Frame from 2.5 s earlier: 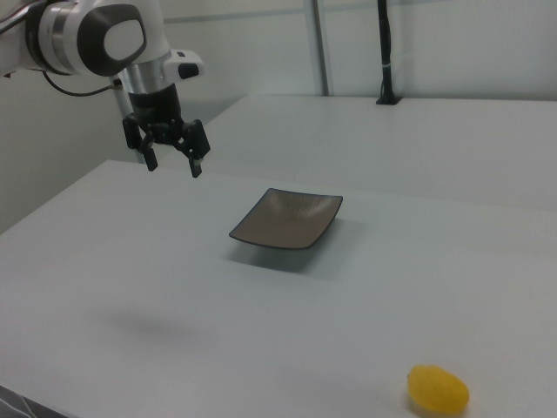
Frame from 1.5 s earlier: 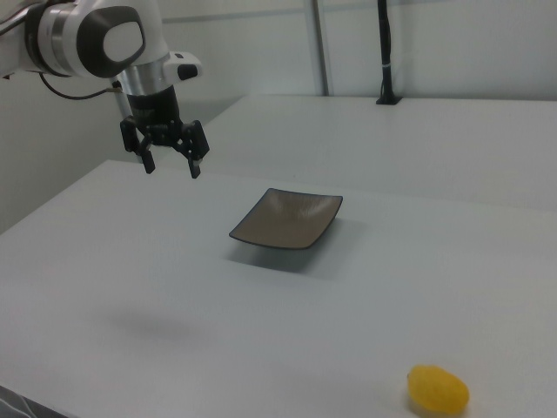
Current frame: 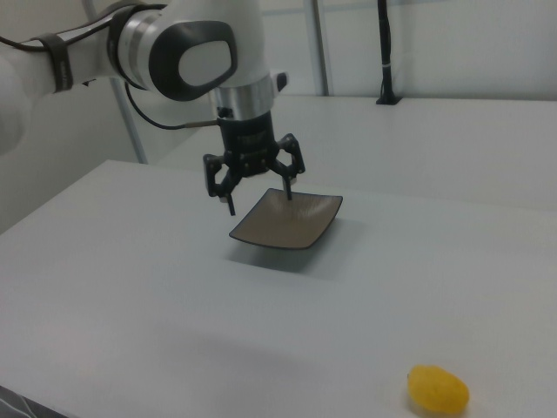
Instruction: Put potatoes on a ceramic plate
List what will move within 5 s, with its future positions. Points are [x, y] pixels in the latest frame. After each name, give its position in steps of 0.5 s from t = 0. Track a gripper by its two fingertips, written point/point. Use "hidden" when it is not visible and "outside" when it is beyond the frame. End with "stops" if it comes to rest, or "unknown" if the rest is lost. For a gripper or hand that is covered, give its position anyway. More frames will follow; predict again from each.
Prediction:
yellow potato: [438, 389] [438, 389] [438, 389] [438, 389] [438, 389] [437, 390] [436, 392] [431, 385] [418, 355] [375, 299] [308, 222]
gripper: [287, 199]/[236, 213] [340, 229]/[291, 253] [414, 266]/[381, 304] [439, 319]/[421, 361] [448, 349]/[430, 393] [452, 368]/[436, 413] [453, 380]/outside [451, 389]/outside [444, 377]/[430, 406] [394, 294]/[367, 312] [325, 229]/[293, 235]

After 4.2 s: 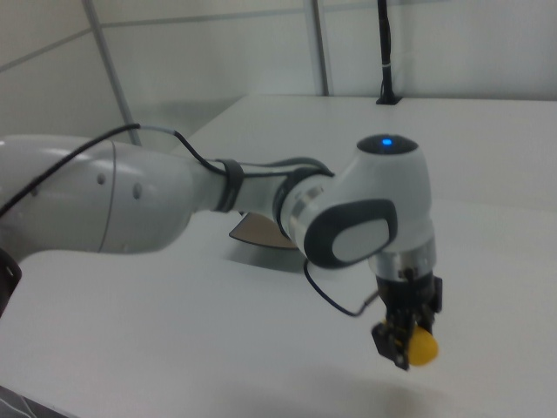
yellow potato: [413, 342] [345, 265] [299, 211] [279, 187] [270, 179] [278, 196] [286, 213] [291, 222] stops
gripper: [428, 346]/[408, 371] [362, 258]/[330, 270] [305, 216]/[274, 217] [276, 185]/[250, 182] [289, 189]/[266, 184] [298, 209]/[277, 204] [303, 224]/[282, 218] [305, 219]/[273, 213] [298, 199]/[265, 193] [260, 175]/[223, 167] [207, 162]/[170, 150]

